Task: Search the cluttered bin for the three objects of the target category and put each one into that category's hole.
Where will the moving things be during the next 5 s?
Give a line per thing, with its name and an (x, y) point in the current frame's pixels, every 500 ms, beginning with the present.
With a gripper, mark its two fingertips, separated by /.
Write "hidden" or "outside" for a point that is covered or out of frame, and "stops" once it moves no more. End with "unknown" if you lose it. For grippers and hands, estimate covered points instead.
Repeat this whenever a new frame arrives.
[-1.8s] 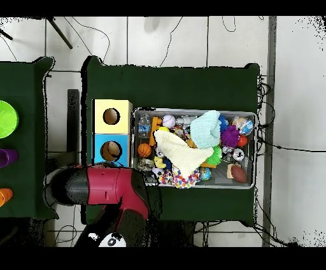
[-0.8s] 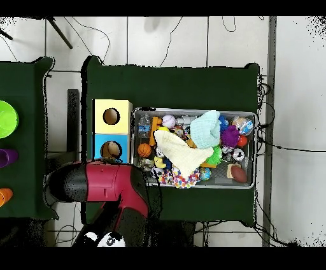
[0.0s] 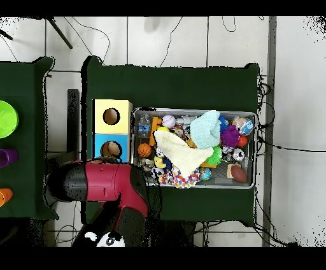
gripper: (122, 161)/(133, 163) (121, 161)/(132, 163) (115, 161)/(126, 163) (114, 165)/(124, 167) (116, 172)/(127, 175) (116, 179)/(127, 182) (117, 186)/(128, 189) (119, 193)/(130, 196) (123, 193)/(134, 196) stops

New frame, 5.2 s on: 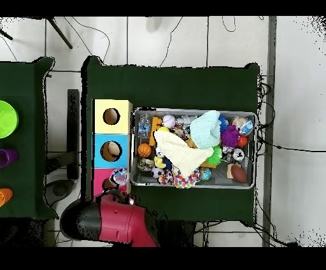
gripper: (125, 191)/(136, 194) (125, 191)/(135, 194) (122, 192)/(132, 195) (121, 192)/(131, 195) (120, 192)/(130, 195) (121, 194)/(131, 198) (120, 195)/(130, 199) (116, 196)/(126, 200) (118, 195)/(128, 199) (126, 195)/(135, 199) (126, 194)/(136, 198)

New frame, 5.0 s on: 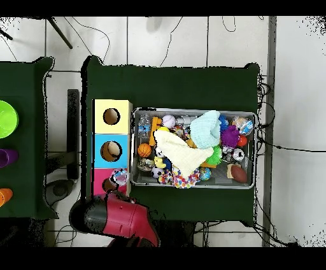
crushed clear plastic bottle: (120, 177) (120, 177) (120, 177) (120, 177) (120, 177) (120, 177) (120, 176) (119, 172) (118, 165) (115, 159) (113, 154)
gripper: (126, 194)/(136, 198) (126, 194)/(136, 198) (126, 194)/(136, 198) (124, 193)/(134, 197) (124, 192)/(134, 196) (124, 192)/(134, 196) (123, 190)/(133, 193) (119, 180)/(128, 183) (115, 171)/(125, 173) (113, 167)/(124, 170) (113, 165)/(123, 168)

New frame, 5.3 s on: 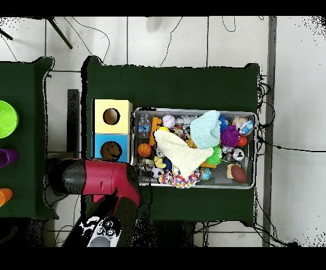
gripper: (113, 165)/(123, 168) (113, 164)/(123, 167) (113, 164)/(124, 167) (138, 159)/(149, 163) (158, 159)/(169, 164) (157, 156)/(168, 159) (155, 155)/(166, 157) (155, 155)/(166, 157) (155, 156)/(165, 158) (155, 155)/(165, 157) (154, 147)/(164, 149)

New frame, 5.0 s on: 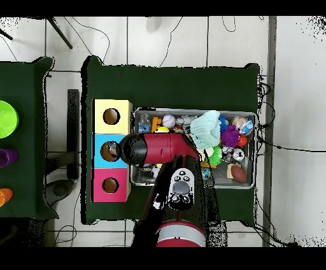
gripper: (154, 146)/(163, 147) (154, 141)/(164, 143) (154, 140)/(163, 142) (147, 135)/(157, 136) (143, 129)/(152, 129) (145, 127)/(154, 128) (145, 125)/(154, 125) (144, 124)/(154, 125) (144, 123)/(153, 124) (142, 120)/(152, 122) (142, 118)/(151, 119)

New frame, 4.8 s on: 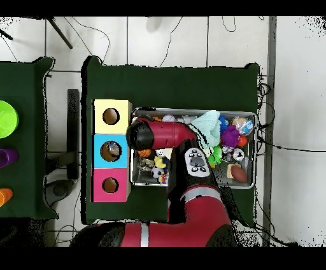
gripper: (142, 119)/(151, 120) (142, 118)/(151, 119) (142, 118)/(151, 119) (142, 118)/(151, 119) (143, 121)/(153, 121) (144, 120)/(154, 120) (145, 115)/(154, 116) (150, 115)/(150, 115) (150, 115)/(150, 115) (150, 115)/(150, 115) (146, 116)/(155, 116)

